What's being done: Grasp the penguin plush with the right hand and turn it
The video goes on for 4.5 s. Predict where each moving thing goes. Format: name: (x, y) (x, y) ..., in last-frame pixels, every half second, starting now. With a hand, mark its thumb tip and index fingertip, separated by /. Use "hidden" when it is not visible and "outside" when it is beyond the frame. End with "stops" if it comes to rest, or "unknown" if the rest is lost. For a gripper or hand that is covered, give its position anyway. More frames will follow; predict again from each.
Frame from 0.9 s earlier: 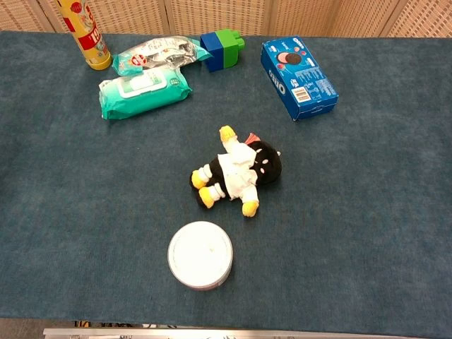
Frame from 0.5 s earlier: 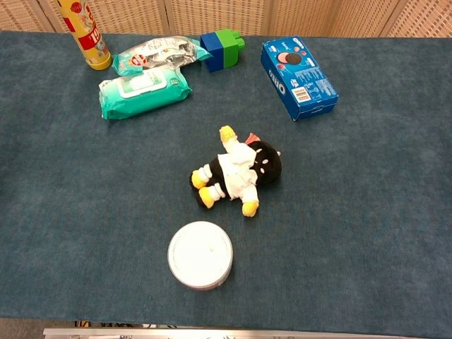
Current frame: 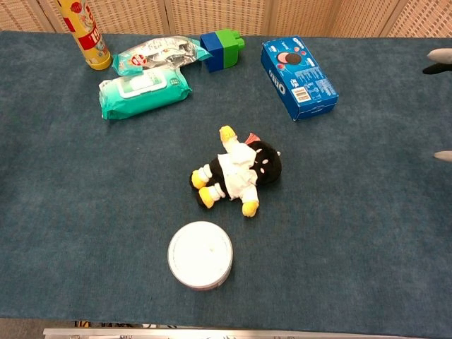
five-fingered robot hand: (435, 155)/(429, 55) (353, 156)/(336, 84) (304, 141)/(285, 97) (266, 155)/(250, 114) (243, 172)/(228, 129) (248, 166)/(232, 118) (237, 181)/(221, 131) (238, 177)/(223, 128) (250, 177)/(231, 124) (308, 169)/(286, 98)

